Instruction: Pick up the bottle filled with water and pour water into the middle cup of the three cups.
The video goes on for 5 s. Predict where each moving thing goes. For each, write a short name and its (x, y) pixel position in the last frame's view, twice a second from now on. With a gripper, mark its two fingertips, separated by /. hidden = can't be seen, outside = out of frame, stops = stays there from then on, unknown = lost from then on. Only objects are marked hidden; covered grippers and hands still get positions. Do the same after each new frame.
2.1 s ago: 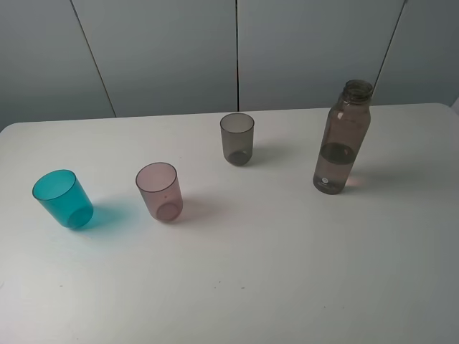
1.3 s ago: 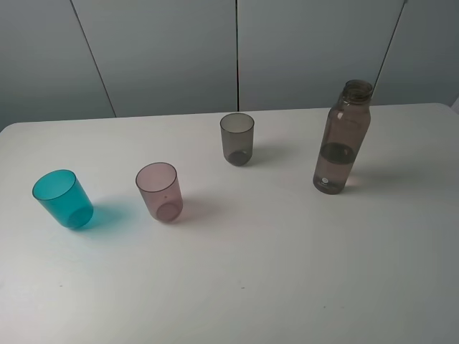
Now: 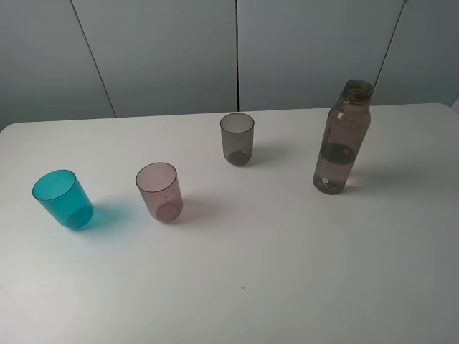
black robot gripper: outside outside outside outside (322, 171)/(353, 155) (321, 177)/(353, 162) (318, 172)/(353, 157) (313, 167)/(351, 153) (311, 161)/(351, 150) (308, 155)/(351, 146) (307, 153)/(350, 145)

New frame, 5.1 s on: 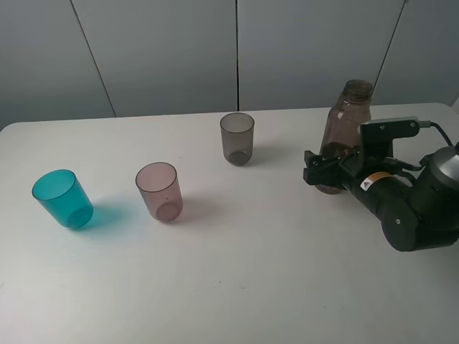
translucent brown water bottle: (342, 138) (342, 138) (342, 138) (342, 138) (342, 138) (342, 138) (341, 136) (332, 128) (287, 75) (235, 37) (175, 45)
black robot gripper: (307, 153)/(349, 145) (307, 149)/(350, 142) (306, 148)/(349, 141) (304, 149)/(348, 142) (305, 146)/(348, 140) (306, 143)/(349, 138) (313, 143)/(347, 139) (304, 138)/(338, 132) (259, 88)/(294, 76) (210, 57)/(243, 36) (160, 73)/(186, 43)

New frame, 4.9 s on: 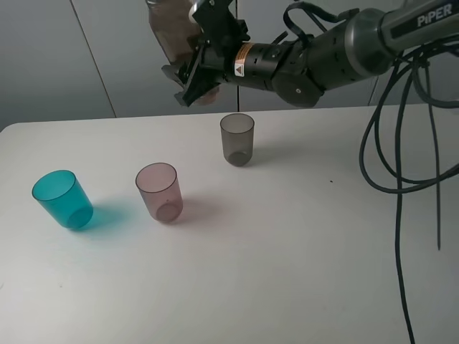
translucent brown water bottle: (181, 40) (163, 63) (162, 90) (165, 102) (167, 109) (171, 121) (174, 122) (176, 120) stops
black robot gripper: (164, 69)/(191, 40) (152, 89)/(171, 55) (153, 111)/(161, 74) (155, 120)/(154, 82) (159, 124)/(152, 85) (165, 135)/(156, 97) (173, 133)/(159, 97) (180, 129)/(161, 96) (184, 127)/(161, 96) (186, 124)/(161, 94) (188, 121)/(160, 93)

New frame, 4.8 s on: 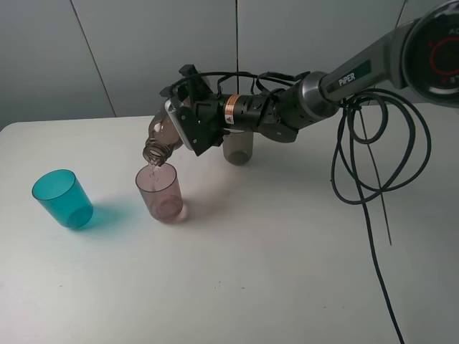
translucent brown water bottle: (177, 118) (177, 118) (176, 115) (174, 113) (172, 104) (169, 92) (168, 90) (168, 88) (166, 73) (221, 20) (316, 46)
black robot gripper: (187, 122)/(161, 93) (189, 120)/(160, 92) (189, 117)/(158, 90) (188, 113)/(156, 88) (187, 103)/(154, 80) (184, 89)/(150, 68) (183, 86)/(148, 65) (179, 88)/(150, 65) (157, 93)/(164, 59) (201, 49)/(228, 20) (285, 67)/(320, 54)

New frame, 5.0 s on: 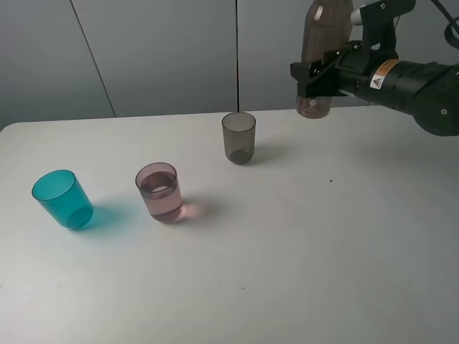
translucent brown water bottle: (324, 48) (317, 92) (309, 108) (308, 115) (307, 117) stops
black robot gripper: (292, 69)/(328, 57) (288, 107)/(322, 99) (283, 123)/(315, 112) (283, 129)/(314, 117) (282, 130)/(314, 119) (288, 137)/(327, 124) (317, 127)/(353, 113) (368, 40)/(398, 27) outside outside outside

